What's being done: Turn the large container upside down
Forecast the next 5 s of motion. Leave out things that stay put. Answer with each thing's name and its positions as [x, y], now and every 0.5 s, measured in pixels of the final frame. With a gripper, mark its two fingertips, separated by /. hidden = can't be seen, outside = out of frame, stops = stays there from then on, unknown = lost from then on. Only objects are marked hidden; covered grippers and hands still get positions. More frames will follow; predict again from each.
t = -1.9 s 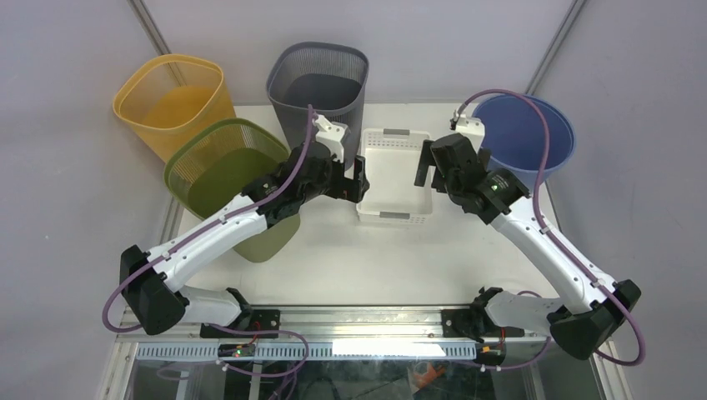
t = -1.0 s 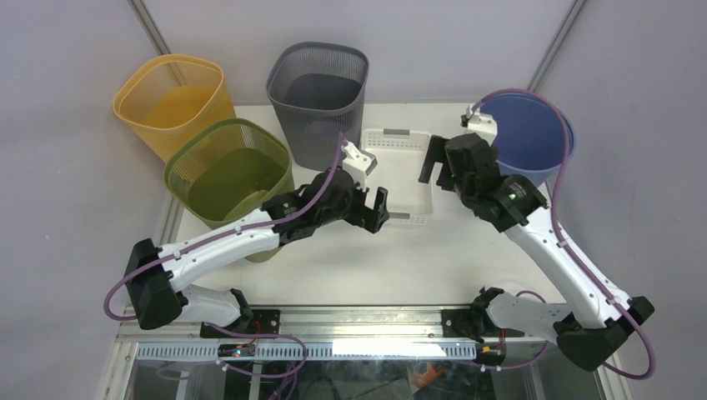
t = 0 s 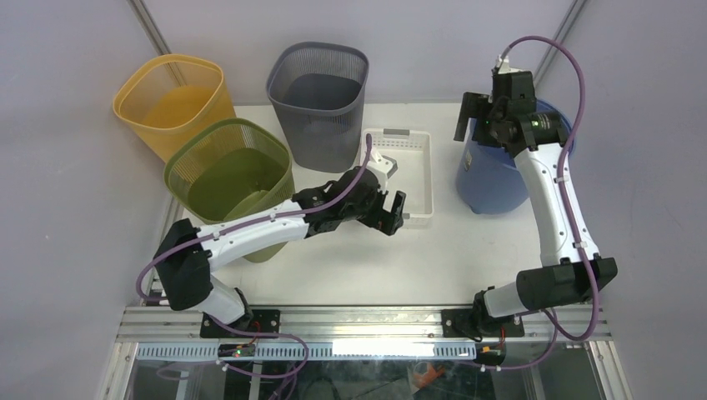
large blue bucket: [515, 151] [514, 153] [521, 161] [524, 162] [519, 175] [477, 178] [481, 204] [489, 199] [482, 187] [480, 180] [486, 165]
white perforated tray: [395, 177] [392, 178] [386, 179] [377, 182] [376, 182] stops
robot's left gripper: [373, 207]/[402, 222] [379, 198]/[408, 208] [355, 198]/[385, 206] [326, 182]/[357, 187] [346, 171]/[376, 177] [348, 173]/[378, 179] [353, 176]/[382, 182] [359, 180]/[387, 186] [358, 183]/[386, 189] [358, 186]/[385, 192] [356, 191]/[383, 197]
robot's right gripper: [462, 134]/[499, 139] [465, 145]/[484, 147] [469, 148]/[473, 149] [471, 153]/[492, 155] [477, 156]/[477, 156] [462, 142]/[463, 143] [499, 173]/[500, 173] [514, 197]/[514, 197] [497, 179]/[498, 195] [500, 186]/[500, 186] [499, 168]/[499, 168]

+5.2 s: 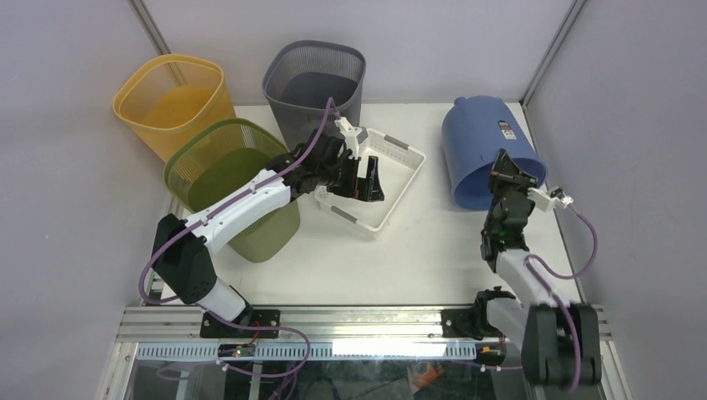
large blue bucket: [490, 152] [474, 114] [466, 130] [468, 138] [461, 140] [451, 144] [445, 148] [443, 149] [443, 148] [446, 161] [449, 166]
robot's left gripper: [356, 191]/[383, 197] [354, 196]/[381, 201] [361, 183]/[388, 188] [380, 124]/[407, 121] [388, 123]/[413, 117] [383, 111]/[405, 102] [385, 108]/[407, 100] [391, 111]/[411, 104] [395, 109]/[414, 102] [412, 121]/[430, 114] [416, 117]/[432, 109]
robot's right gripper: [503, 152]/[503, 152] [494, 126]/[494, 126] [496, 142]/[496, 143] [501, 162]/[501, 162] [501, 168]/[501, 168] [494, 170]/[494, 170] [488, 173]/[488, 173] [488, 173]/[487, 173] [488, 172]/[488, 172] [487, 173]/[485, 175] [484, 177]/[482, 178]

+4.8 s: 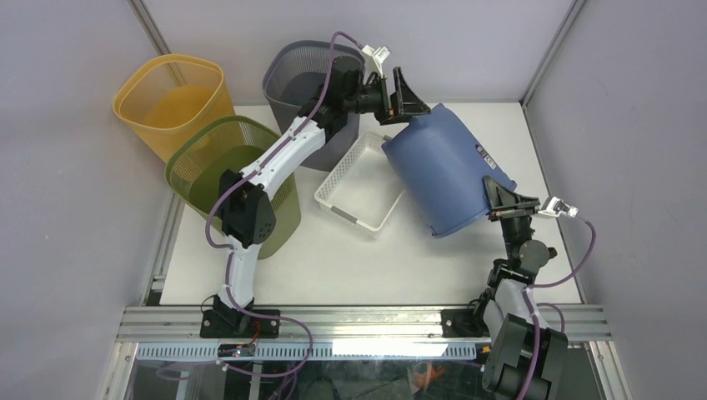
large blue bucket: [447, 168] [451, 165] [449, 162] [447, 159] [462, 155] [490, 166] [515, 178] [506, 173] [467, 158] [439, 145] [422, 156]
white perforated tray: [369, 182] [369, 183] [369, 183] [369, 183] [369, 183] [369, 183] [369, 183] [360, 195] [352, 204] [350, 207] [333, 223]
grey mesh bin: [314, 103] [313, 103] [313, 103] [310, 102] [301, 99] stops
robot's left gripper: [415, 119]/[432, 111] [415, 118]/[432, 110] [411, 117]/[428, 108] [391, 116]/[409, 107] [375, 108]/[394, 98] [385, 125]/[405, 119] [370, 184]/[397, 186] [343, 229]/[373, 234] [321, 236]/[353, 242] [328, 224]/[360, 230] [326, 219]/[358, 225]
robot's right gripper: [486, 175]/[483, 177] [484, 176]/[483, 177] [484, 173]/[483, 173] [481, 153]/[480, 154] [491, 138]/[491, 139] [505, 142]/[505, 143] [533, 147]/[534, 148] [524, 145]/[525, 146] [481, 131]/[482, 132] [451, 120]/[451, 120] [424, 134]/[425, 135]

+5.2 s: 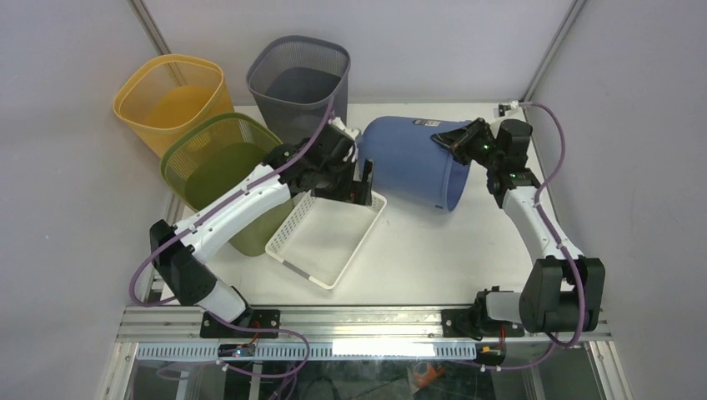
large blue bucket: [415, 161] [433, 157] [433, 160] [440, 160] [441, 157] [425, 142] [418, 131] [426, 129] [433, 127] stops
robot's left gripper: [336, 198]/[370, 203] [361, 175]/[395, 179] [355, 147]/[387, 147] [358, 140]/[390, 139] [361, 139]/[392, 138] [355, 105]/[387, 103] [353, 109]/[385, 108] [355, 115]/[386, 114] [355, 105]/[385, 102] [365, 90]/[391, 86] [380, 99]/[394, 95]
robot's right gripper: [433, 136]/[434, 137] [452, 142]/[461, 157] [463, 154]/[467, 161] [464, 152]/[466, 165] [474, 154]/[474, 155] [475, 144]/[474, 144] [460, 129]/[460, 129] [474, 143]/[473, 144] [472, 149]/[472, 150] stops

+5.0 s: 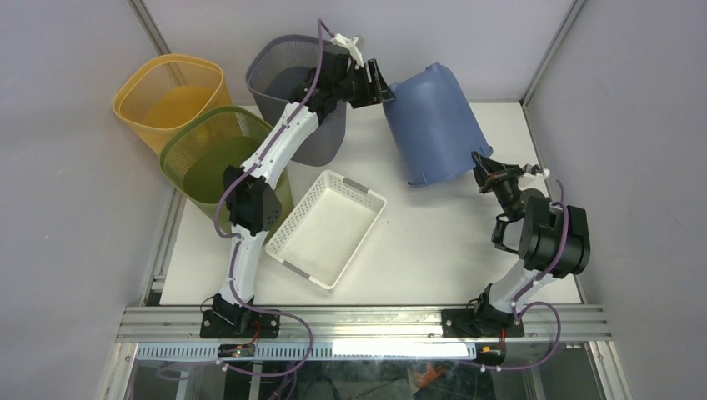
large blue bucket: [436, 126] [434, 127] [432, 128] [432, 129] [433, 133] [437, 144] [440, 143] [453, 148] [453, 149] [457, 147] [482, 134]
robot's left gripper: [380, 100]/[394, 96] [376, 91]/[393, 86] [376, 88]/[390, 82] [387, 86]/[391, 84] [398, 89]/[402, 87] [411, 104]/[417, 102] [412, 104]/[419, 101] [423, 115]/[432, 113] [399, 118]/[416, 117] [333, 144]/[361, 147] [323, 160]/[351, 162]
robot's right gripper: [471, 153]/[471, 153] [470, 154]/[469, 155] [468, 156]/[468, 156] [469, 156]/[468, 157] [463, 166]/[458, 174] [469, 176]/[457, 196] [473, 165]/[474, 189] [479, 185]/[491, 212] [461, 169]/[483, 184] [371, 155]/[400, 154] [404, 133]/[435, 138]

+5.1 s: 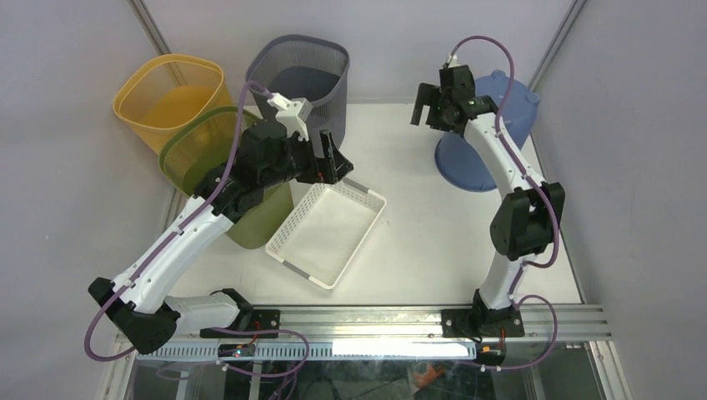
large blue bucket: [487, 131] [490, 130] [495, 119] [499, 109] stops
white perforated tray: [326, 230] [326, 230] [326, 230] [326, 230] [328, 229] [347, 225] [432, 210] [448, 221] [441, 224] [436, 228] [440, 243]
robot's left gripper: [323, 163]/[352, 165] [326, 178]/[356, 183] [334, 201]/[363, 210] [336, 208]/[366, 219] [349, 234]/[375, 245] [377, 237]/[378, 238] [450, 198]/[451, 198] [453, 199]/[453, 198] [434, 203]/[434, 202] [420, 198]/[425, 194] [394, 212]/[409, 208]
robot's right gripper: [415, 121]/[445, 127] [418, 159]/[450, 164] [457, 130]/[486, 143] [442, 144]/[471, 156] [444, 175]/[474, 187] [454, 162]/[486, 175] [474, 130]/[510, 144] [475, 139]/[511, 153] [460, 174]/[493, 187] [447, 184]/[478, 198] [443, 193]/[473, 207]

